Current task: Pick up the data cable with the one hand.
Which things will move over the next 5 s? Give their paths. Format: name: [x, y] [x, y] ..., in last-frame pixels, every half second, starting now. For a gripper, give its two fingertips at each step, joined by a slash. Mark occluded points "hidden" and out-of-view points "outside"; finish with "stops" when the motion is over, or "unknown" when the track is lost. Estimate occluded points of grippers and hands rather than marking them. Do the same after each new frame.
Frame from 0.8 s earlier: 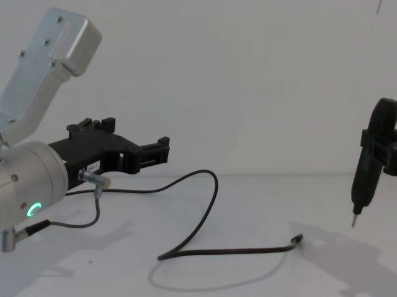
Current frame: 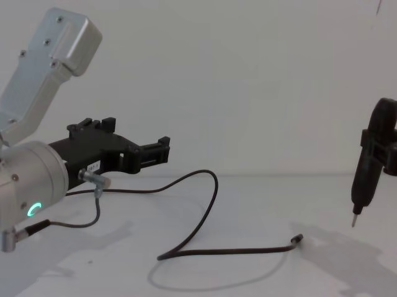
left gripper: [166, 148]/[112, 126] [166, 148]/[112, 126] [166, 148]/[112, 126] [166, 148]/[112, 126] [177, 152]/[125, 128] [191, 155]/[142, 131] [218, 171]/[174, 142] [243, 206]/[203, 171] [256, 233]/[215, 195] [274, 260]/[231, 222] [275, 265]/[242, 236]

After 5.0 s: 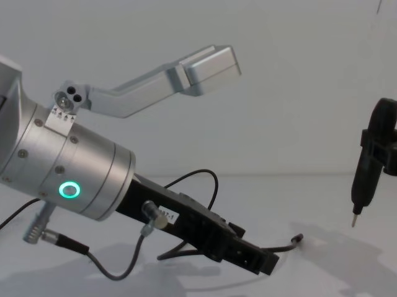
black data cable: [189, 219] [189, 219] [187, 220] [192, 218] [202, 213] [206, 211] [209, 208] stops
black voltage tester pen: [372, 157] [372, 157] [372, 157] [378, 137] [390, 100] [394, 105] [396, 110] [395, 114] [393, 116] [391, 119] [390, 123]
left gripper: [275, 265]/[242, 236] [263, 258]/[251, 245] [258, 255]/[254, 248] [264, 250]/[261, 244] [277, 231]/[275, 221] [279, 225]/[278, 214] [280, 219]/[280, 208] stops
right gripper: [368, 145]/[364, 136] [368, 145]/[364, 136] [368, 145]/[364, 136] [377, 124]/[370, 116] [396, 75]/[389, 69] outside outside outside outside [396, 90]/[391, 85] [396, 92]/[390, 87]

